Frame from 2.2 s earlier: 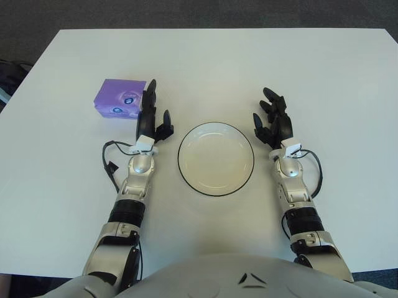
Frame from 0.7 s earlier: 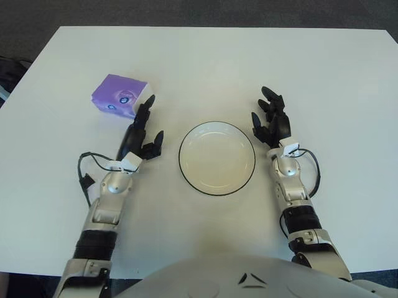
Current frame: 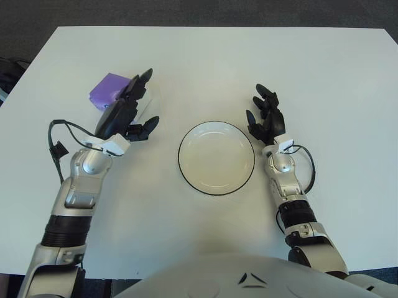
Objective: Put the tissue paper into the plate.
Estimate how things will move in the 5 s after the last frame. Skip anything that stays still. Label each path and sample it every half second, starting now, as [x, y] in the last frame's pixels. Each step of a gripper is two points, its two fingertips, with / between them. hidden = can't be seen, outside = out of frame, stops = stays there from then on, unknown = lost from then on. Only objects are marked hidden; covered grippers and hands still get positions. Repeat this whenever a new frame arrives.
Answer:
left gripper: [157, 117]/[151, 70] [157, 120]/[152, 62] [146, 116]/[143, 54] [127, 107]/[128, 47] [111, 92]/[113, 40] [110, 97]/[114, 49] [110, 98]/[119, 52] [112, 98]/[122, 53] [114, 99]/[127, 55] [115, 102]/[134, 59] [118, 103]/[141, 60]
right gripper: [248, 111]/[257, 85] [246, 110]/[255, 84] [245, 109]/[255, 83] [244, 109]/[254, 83] [243, 107]/[252, 81] stops

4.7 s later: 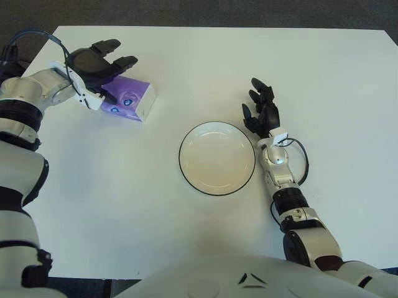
purple tissue pack: [126, 97] [128, 98] [130, 98] [130, 98] [130, 98] [130, 98] [130, 98] [131, 95] [131, 92] stops
left gripper: [116, 102]/[137, 60] [119, 103]/[144, 60] [121, 103]/[150, 60] [122, 104]/[153, 62] [121, 111]/[154, 73] [119, 115]/[151, 77] [118, 118]/[149, 80] [120, 117]/[149, 79] [123, 113]/[149, 75] [126, 112]/[151, 73] [127, 112]/[152, 73]

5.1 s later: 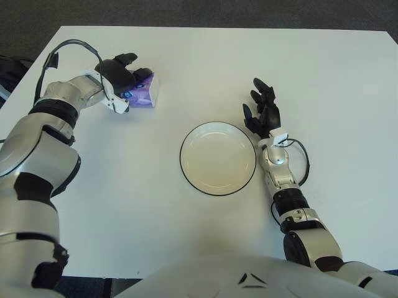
purple tissue pack: [132, 89] [133, 89] [134, 88] [132, 89] [133, 91] [133, 91] [134, 90] [142, 82] [148, 75] [158, 76] [175, 90]
left gripper: [127, 112]/[152, 73] [129, 111]/[152, 72] [131, 110]/[150, 73] [129, 109]/[150, 73] [130, 107]/[151, 73] [132, 107]/[151, 74] [131, 106]/[148, 73] [147, 104]/[153, 63] [153, 98]/[155, 53] [161, 101]/[164, 52] [173, 117]/[184, 66]

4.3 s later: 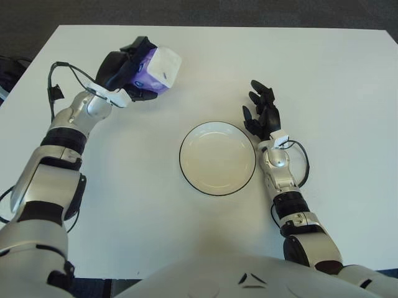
purple tissue pack: [151, 70] [168, 84] [185, 99] [204, 116] [212, 125] [217, 132] [215, 135] [212, 137] [212, 141] [210, 153] [208, 158]
left gripper: [156, 95]/[156, 47] [168, 111]/[176, 60] [181, 126]/[197, 74] [193, 143]/[219, 92] [198, 148]/[229, 106] [200, 151]/[236, 116] [197, 151]/[234, 120] [194, 153]/[231, 124] [192, 161]/[229, 123] [186, 174]/[229, 132] [183, 178]/[240, 132]

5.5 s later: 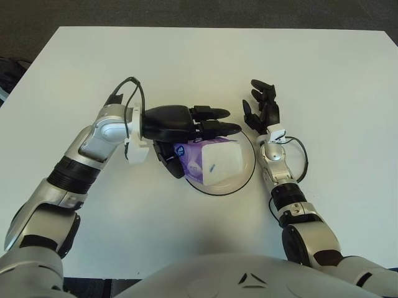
purple tissue pack: [207, 160] [208, 155] [206, 146] [206, 140] [205, 140] [202, 150] [202, 157] [202, 159] stops
left gripper: [181, 178]/[241, 129] [184, 173]/[239, 124] [185, 165]/[234, 115] [188, 155]/[233, 113] [190, 149]/[232, 119] [190, 155]/[232, 132] [189, 155]/[231, 134] [188, 153]/[229, 133] [187, 152]/[228, 132] [190, 145]/[231, 121] [195, 127]/[236, 93]
right gripper: [244, 101]/[252, 81] [244, 100]/[252, 80] [243, 101]/[251, 80] [242, 103]/[251, 80] [241, 103]/[251, 81] [241, 103]/[251, 81] [238, 103]/[248, 81] [236, 102]/[246, 80] [234, 102]/[243, 80] [233, 101]/[241, 79] [233, 100]/[241, 77]

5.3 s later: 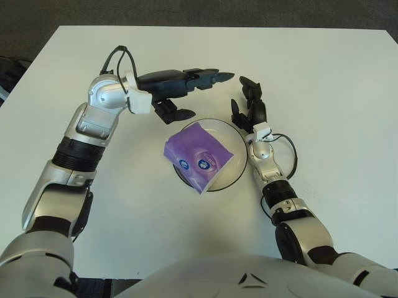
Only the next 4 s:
left gripper: [195, 114]/[234, 75] [185, 100]/[218, 54] [180, 83]/[200, 37] [176, 72]/[184, 32] [169, 76]/[172, 42] [166, 87]/[166, 58] [163, 94]/[159, 67] [160, 98]/[153, 70] [157, 97]/[148, 68]

